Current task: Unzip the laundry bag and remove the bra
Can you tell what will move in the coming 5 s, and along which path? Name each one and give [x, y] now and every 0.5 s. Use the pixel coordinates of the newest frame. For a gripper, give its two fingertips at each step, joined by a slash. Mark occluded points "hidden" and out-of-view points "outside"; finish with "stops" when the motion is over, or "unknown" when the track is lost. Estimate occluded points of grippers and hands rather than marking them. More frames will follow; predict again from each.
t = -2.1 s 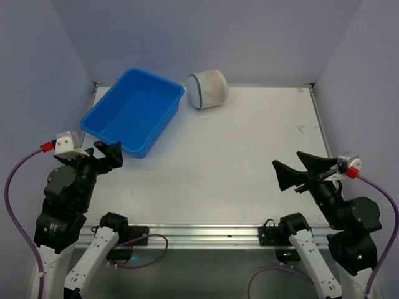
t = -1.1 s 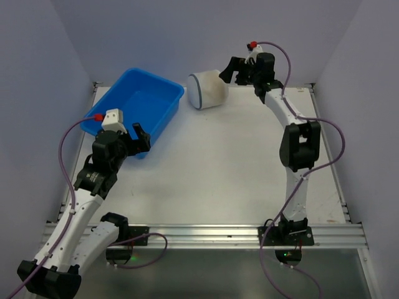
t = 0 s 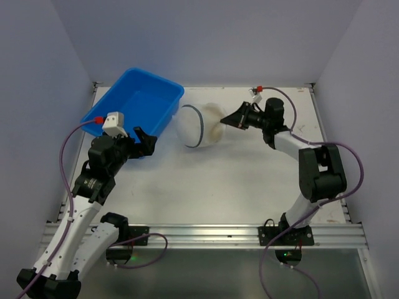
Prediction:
white mesh laundry bag: [199, 125] [192, 165] [200, 164] [198, 164] [199, 164] [202, 164] [205, 164] stops
robot's left gripper: [135, 139]/[155, 137] [139, 143]/[159, 142] [142, 146]/[161, 146] [155, 151]/[171, 150] [162, 150]/[178, 150] [164, 151]/[179, 151] [175, 153]/[188, 154] [192, 155]/[197, 156] [197, 159]/[197, 159] [197, 156]/[197, 156] [196, 154]/[196, 154]
robot's right gripper: [221, 121]/[221, 121] [213, 161]/[213, 161] [220, 158]/[225, 162] [228, 148]/[241, 152] [208, 160]/[223, 161] [214, 164]/[224, 164] [221, 161]/[230, 159] [220, 160]/[230, 157] [218, 157]/[228, 152] [198, 181]/[202, 178] [194, 179]/[200, 176]

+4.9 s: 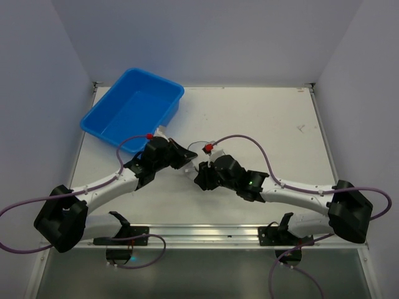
white mesh laundry bag: [206, 164] [205, 162] [205, 160] [205, 158] [205, 157] [205, 157] [205, 158] [207, 157] [210, 155] [201, 162] [194, 163]
robot's left gripper: [196, 155]/[196, 155] [196, 154]/[196, 154] [196, 154]/[196, 154] [196, 151]/[196, 151] [197, 149]/[197, 149] [198, 148]/[198, 148] [197, 150]/[197, 150] [197, 150]/[197, 150] [186, 135]/[201, 129] [187, 157]/[196, 152] [192, 154]/[192, 154]
robot's right gripper: [195, 180]/[200, 177] [191, 172]/[197, 170] [192, 170]/[197, 168] [193, 167]/[197, 166] [194, 165]/[199, 164] [193, 164]/[198, 163] [201, 164]/[201, 164] [226, 167]/[226, 167] [201, 165]/[201, 165] [188, 167]/[188, 167] [211, 173]/[212, 173]

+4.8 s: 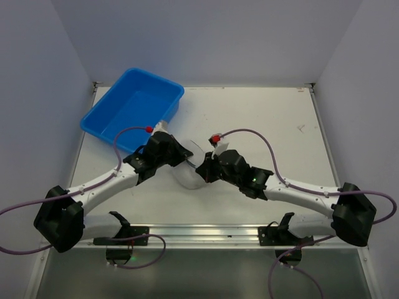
white mesh laundry bag: [191, 164] [199, 159] [213, 155] [211, 159] [210, 161] [212, 161] [208, 150] [205, 152] [205, 152] [202, 154] [195, 152]
robot's left gripper: [191, 153]/[191, 153] [197, 148]/[197, 148] [199, 128]/[213, 126] [185, 152]/[198, 147] [195, 155]/[195, 155] [194, 153]/[194, 153] [196, 129]/[210, 126] [186, 148]/[200, 143] [197, 152]/[197, 152] [194, 157]/[194, 157] [176, 163]/[189, 158]
robot's right gripper: [197, 170]/[197, 170] [223, 165]/[223, 165] [206, 163]/[207, 163] [193, 160]/[193, 160] [195, 164]/[195, 164] [236, 162]/[236, 162] [210, 165]/[210, 165] [194, 161]/[195, 161] [200, 165]/[200, 165] [218, 166]/[218, 166] [217, 154]/[231, 151]

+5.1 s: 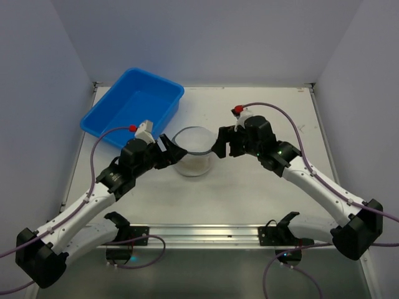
white mesh laundry bag: [194, 151] [194, 153] [194, 155] [193, 157] [196, 155] [200, 157] [209, 156] [213, 159] stops
white bra: hidden hidden hidden hidden [193, 157] [199, 157] stops
robot's left gripper: [172, 155]/[186, 151] [166, 171]/[178, 167] [169, 176]/[179, 172] [173, 174]/[180, 172] [175, 175]/[177, 174] [176, 176]/[176, 176] [176, 177]/[176, 177] [172, 159]/[177, 158] [194, 141]/[205, 141] [197, 145]/[208, 145] [191, 149]/[205, 150]
robot's right gripper: [213, 148]/[229, 144] [184, 144]/[203, 133] [190, 153]/[202, 145] [200, 154]/[200, 154] [211, 145]/[211, 145] [222, 158]/[223, 158] [238, 158]/[243, 161] [248, 144]/[264, 151] [217, 139]/[231, 140] [211, 146]/[213, 146] [208, 143]/[208, 143]

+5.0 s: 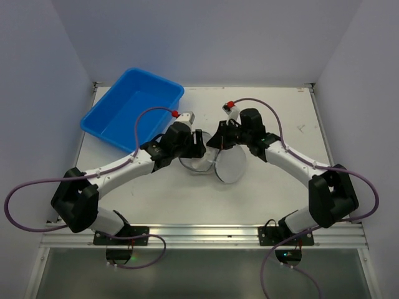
white mesh laundry bag: [212, 158] [213, 160] [215, 162] [213, 168] [218, 170] [219, 172] stops
white bra: [200, 157] [201, 159] [202, 162] [207, 153] [208, 126] [163, 73] [145, 58] [141, 77] [139, 117] stops
robot's left gripper: [190, 149]/[205, 149] [191, 154]/[209, 156] [201, 160]/[201, 160] [201, 154]/[201, 154] [206, 125]/[206, 125] [155, 56]/[155, 56] [135, 43]/[135, 43] [140, 78]/[140, 78] [134, 101]/[147, 100] [151, 99]/[171, 97] [210, 157]/[224, 160]
robot's right gripper: [208, 144]/[208, 144] [208, 149]/[208, 149] [209, 152]/[209, 152] [216, 153]/[216, 153] [218, 158]/[218, 158] [221, 161]/[221, 161] [221, 162]/[221, 162] [220, 163]/[220, 163] [220, 163]/[220, 163] [222, 161]/[222, 161] [222, 159]/[222, 159]

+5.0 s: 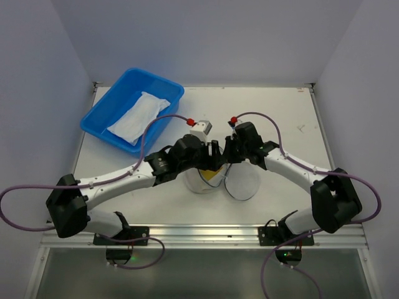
white mesh laundry bag: [221, 172] [221, 173] [219, 175] [218, 177] [219, 180] [220, 181] [219, 178] [217, 173] [218, 173] [213, 174] [208, 172]
yellow bra: [209, 167] [208, 168] hidden [207, 164] [193, 140] [133, 107] [124, 125] stops
robot's left gripper: [210, 157]/[224, 160] [199, 167]/[217, 170] [205, 172]/[208, 172] [211, 167]/[211, 167] [198, 126]/[198, 126] [126, 91]/[126, 91] [117, 113]/[136, 109] [165, 143]/[182, 144] [178, 177]/[190, 175] [180, 178]/[180, 178] [175, 177]/[175, 177]
robot's right gripper: [222, 159]/[222, 159] [222, 160]/[223, 160] [218, 164]/[218, 164] [219, 165]/[219, 165] [220, 167]/[220, 167] [221, 168]/[221, 168] [221, 167]/[222, 167] [210, 157]/[221, 154] [242, 162]/[259, 168] [244, 173]/[254, 179] [243, 176]/[243, 176]

